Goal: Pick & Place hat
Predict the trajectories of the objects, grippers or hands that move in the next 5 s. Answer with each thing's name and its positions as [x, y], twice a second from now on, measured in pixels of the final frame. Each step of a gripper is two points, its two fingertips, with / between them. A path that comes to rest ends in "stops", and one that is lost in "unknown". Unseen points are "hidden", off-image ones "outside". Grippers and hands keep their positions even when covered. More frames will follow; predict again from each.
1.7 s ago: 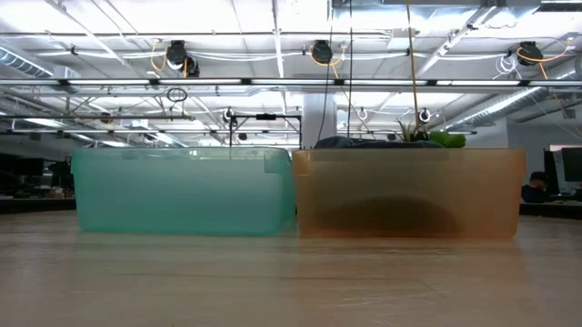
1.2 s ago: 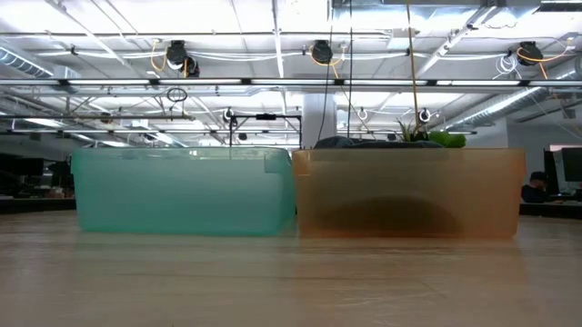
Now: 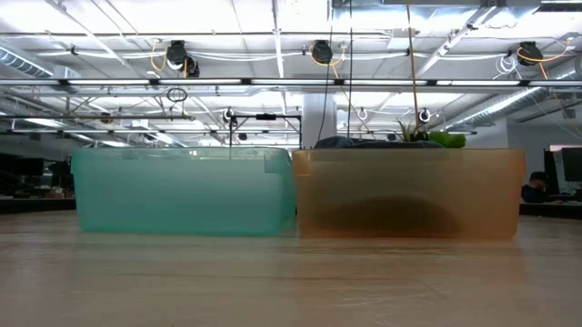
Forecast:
gray baseball cap: hidden hidden hidden hidden hidden hidden hidden hidden [221, 62] [218, 82] [215, 123]
robot's left gripper: outside outside outside outside outside outside outside outside outside outside [236, 53]/[236, 53]

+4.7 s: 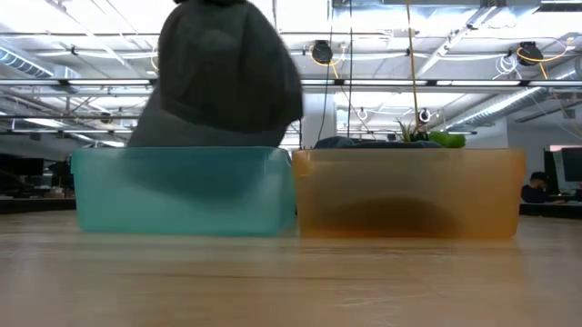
gray baseball cap: [216, 96] [215, 141] [214, 163] [214, 179] [215, 184] stops
robot's left gripper: [230, 10]/[230, 10] [237, 82]/[237, 82] [232, 130]/[232, 130] [237, 164]/[237, 164] [242, 195]/[242, 195] [245, 152]/[249, 148] [244, 101]/[250, 80] outside outside outside outside

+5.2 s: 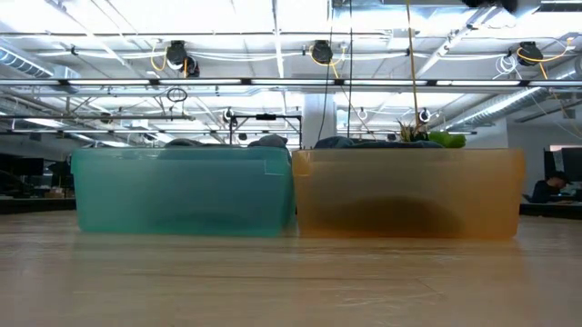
black baseball cap: hidden hidden hidden hidden hidden [550, 41] [477, 30] [361, 17] [315, 17] [303, 16] [293, 9]
robot's right gripper: outside/[521, 13] outside outside outside outside outside outside outside outside outside outside

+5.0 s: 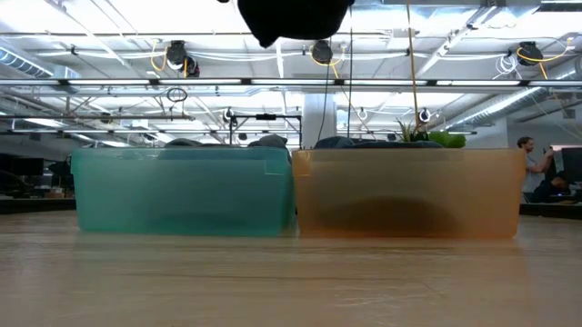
black baseball cap: [293, 9] [284, 7] [277, 7] [262, 6] [190, 6] [194, 7] [200, 8] [184, 9] hidden hidden hidden

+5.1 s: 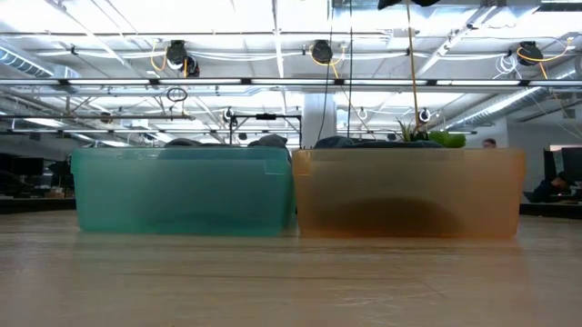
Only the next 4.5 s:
black baseball cap: hidden hidden hidden hidden hidden hidden hidden hidden [329, 4] [370, 17]

